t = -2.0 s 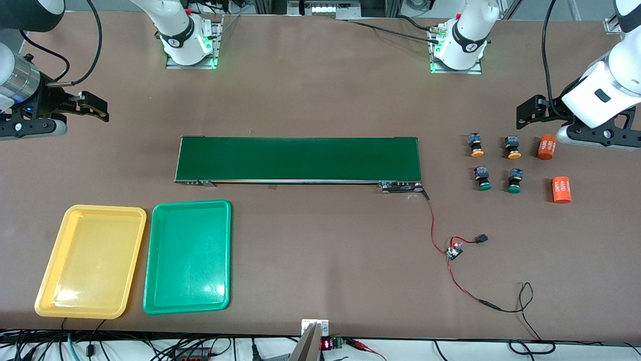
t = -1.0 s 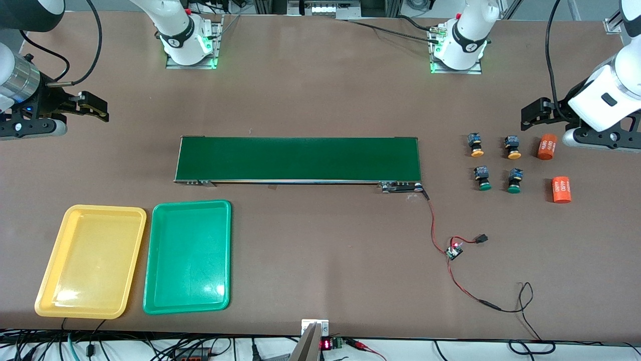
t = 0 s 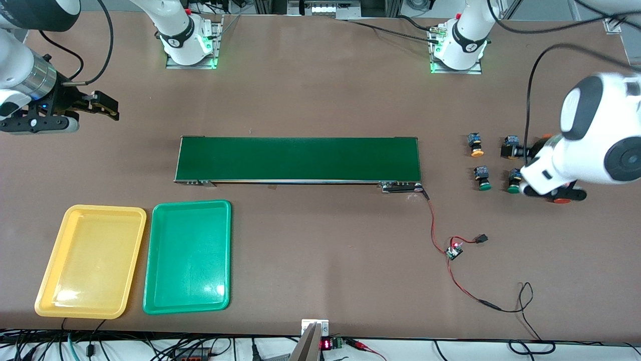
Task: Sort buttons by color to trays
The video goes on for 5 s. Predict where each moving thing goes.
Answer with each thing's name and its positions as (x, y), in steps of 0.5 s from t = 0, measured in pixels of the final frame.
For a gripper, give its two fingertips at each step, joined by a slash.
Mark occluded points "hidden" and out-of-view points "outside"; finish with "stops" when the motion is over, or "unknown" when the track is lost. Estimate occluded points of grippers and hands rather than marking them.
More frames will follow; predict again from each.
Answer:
green push button: (483, 178) (483, 178) (483, 178) hidden hidden hidden hidden hidden hidden (369, 156) (363, 156)
robot's left gripper: (507, 151)/(542, 153) (489, 177)/(518, 179) (470, 177)/(496, 179) (473, 177)/(487, 178) (462, 167)/(474, 169) (407, 155)/(419, 158) (380, 154)/(391, 156) (372, 155)/(393, 159) (390, 157)/(420, 159) (463, 176)/(493, 172) (505, 179)/(535, 180)
robot's right gripper: (79, 119)/(116, 117) (79, 114)/(115, 113) (73, 112)/(110, 112) (82, 118)/(118, 118) (101, 127)/(136, 127) (128, 129)/(162, 130) (119, 128)/(153, 129) (114, 128)/(147, 130) (110, 120)/(143, 123) (110, 125)/(144, 128) (121, 125)/(154, 128)

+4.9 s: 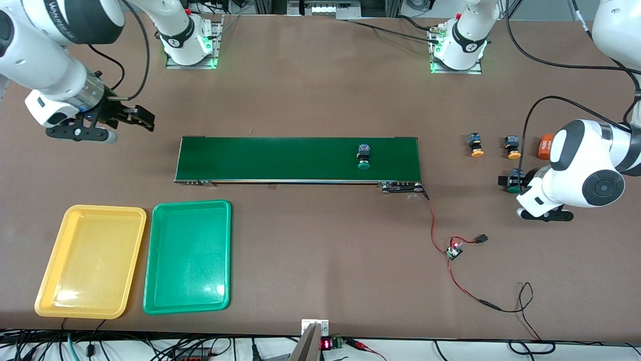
green push button: (364, 156) (357, 156) (351, 156) (345, 156) (339, 156) (333, 156) (326, 156) (320, 156) (314, 156) (307, 156) (301, 156)
green push button: (515, 180) (515, 180) (515, 180) hidden hidden hidden hidden hidden hidden (382, 156) (377, 156)
robot's left gripper: (502, 180)/(533, 180) (507, 178)/(535, 182) (504, 176)/(531, 181) (504, 178)/(516, 180) (505, 178)/(515, 181) (462, 169)/(471, 173) (402, 153)/(411, 155) (388, 152)/(397, 154) (385, 154)/(405, 158) (434, 161)/(467, 160) (515, 177)/(549, 176)
robot's right gripper: (117, 126)/(151, 129) (133, 124)/(167, 126) (118, 125)/(152, 128) (133, 133)/(164, 136) (191, 130)/(221, 135) (218, 137)/(247, 139) (219, 137)/(248, 139) (219, 138)/(248, 139) (220, 140)/(249, 141) (228, 140)/(257, 141) (254, 144)/(282, 143)

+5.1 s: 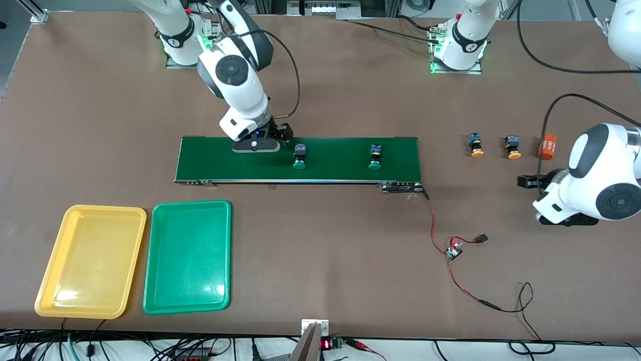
green push button: (299, 156) (294, 156) (287, 156) (281, 156) (275, 157) (260, 166) (228, 186) hidden hidden hidden (180, 233)
green push button: (376, 156) (369, 156) (362, 156) (356, 156) (349, 156) (343, 156) (337, 156) (330, 156) (324, 156) (317, 156) (311, 156)
orange cylinder: hidden (561, 190) (561, 190) (560, 190) (552, 188) (530, 182) hidden (384, 151) (377, 153) (370, 157) (364, 157)
robot's left gripper: (525, 178)/(559, 177) (555, 182)/(586, 188) (551, 182)/(581, 189) (548, 186)/(567, 190) (546, 182)/(559, 189) (511, 171)/(521, 183) (429, 154)/(431, 169) (388, 144)/(389, 158) (382, 143)/(383, 161) (394, 139)/(398, 165) (447, 148)/(460, 175)
robot's right gripper: (257, 145)/(284, 145) (257, 152)/(284, 153) (257, 152)/(284, 153) (261, 150)/(287, 151) (265, 151)/(285, 152) (266, 156)/(277, 157) (209, 187)/(222, 188) (170, 210)/(183, 210) (170, 225)/(182, 225) (174, 228)/(188, 227) (165, 225)/(193, 224)

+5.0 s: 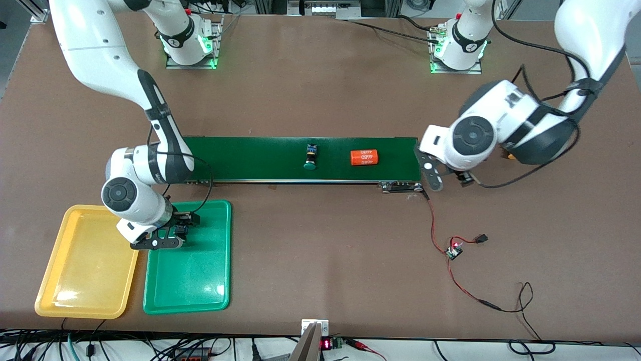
green push button: (311, 156) (304, 156) (297, 156) (291, 156) (285, 156) (278, 156) hidden hidden hidden hidden hidden
orange cylinder: (364, 157) (357, 157) (351, 157) (345, 157) (339, 157) (332, 157) (326, 157) (319, 157) (313, 157) (307, 157) (301, 157)
orange cylinder: hidden hidden (547, 146) (547, 147) (547, 147) (548, 148) (527, 156) (496, 167) (445, 166) (402, 158) (385, 154)
robot's left gripper: (449, 148)/(462, 176) (487, 155)/(512, 178) (541, 164)/(570, 171) (554, 158)/(581, 168) (541, 145)/(564, 158) (544, 144)/(556, 152) (552, 146)/(563, 154) (523, 162)/(530, 175) (448, 158)/(452, 173) (394, 148)/(398, 162) (389, 145)/(394, 164)
robot's right gripper: (165, 225)/(193, 224) (178, 183)/(207, 185) (218, 152)/(247, 155) (239, 149)/(267, 151) (246, 153)/(273, 155) (249, 152)/(276, 155) (250, 152)/(277, 154) (258, 155)/(278, 156) (259, 160)/(268, 161) (228, 182)/(239, 184) (203, 212)/(213, 213)

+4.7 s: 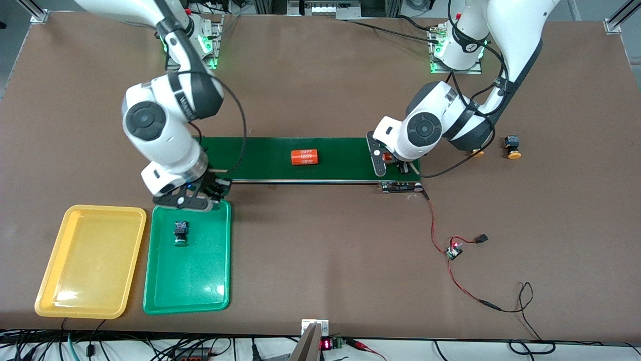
orange cylinder: (304, 157) (298, 157) (291, 157) (285, 157) (279, 157) (272, 157) (266, 157) (259, 157) (253, 157) (246, 157) (239, 157)
orange cylinder: (389, 155) (382, 153) (376, 152) (371, 153) (365, 154) (359, 154) (353, 154) (346, 154) (340, 154) (333, 154) (327, 155)
yellow push button: (476, 144) (476, 144) (476, 144) (476, 144) (476, 144) (476, 144) (476, 144) (478, 146) (469, 156) (411, 160) (387, 160)
robot's left gripper: (392, 149)/(396, 162) (390, 142)/(398, 168) (414, 129)/(432, 154) (468, 142)/(498, 155) (482, 140)/(508, 144) (469, 145)/(493, 146) (464, 144)/(485, 144) (470, 142)/(479, 142) (469, 149)/(479, 150) (408, 155)/(418, 156) (377, 153)/(386, 154)
robot's right gripper: (210, 195)/(221, 196) (201, 223)/(211, 223) (199, 226)/(209, 226) (188, 223)/(216, 223) (187, 176)/(218, 181) (218, 144)/(247, 148) stops

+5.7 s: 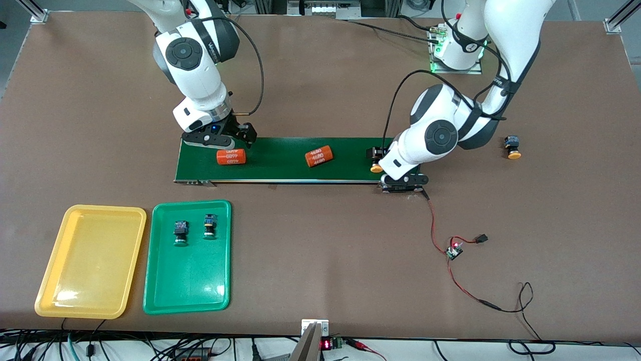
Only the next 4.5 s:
orange cylinder: (230, 157) (224, 157) (218, 157) (212, 157) (206, 157) (199, 156) (193, 156) (187, 156) (181, 156) (174, 156)
orange cylinder: (319, 155) (313, 155) (305, 155) (300, 155) (294, 155) (288, 155) (281, 155) (274, 155) (268, 155) (263, 155)
yellow push button: (377, 159) (370, 159) (363, 159) (357, 159) (351, 159) (345, 159) (339, 159) (332, 159) (326, 159) (320, 159)
robot's left gripper: (372, 156)/(398, 156) (412, 156)/(439, 149) (487, 153)/(516, 149) (515, 149)/(542, 150) (505, 149)/(530, 151) (498, 146)/(518, 147) (503, 145)/(513, 146) (510, 152)/(521, 155) (456, 160)/(469, 164) (388, 159)/(400, 162)
robot's right gripper: (219, 142)/(248, 146) (219, 142)/(248, 146) (219, 142)/(248, 146) (219, 143)/(248, 146) (219, 143)/(248, 146) (219, 143)/(248, 146) (225, 141)/(253, 145) (241, 143)/(269, 146) stops

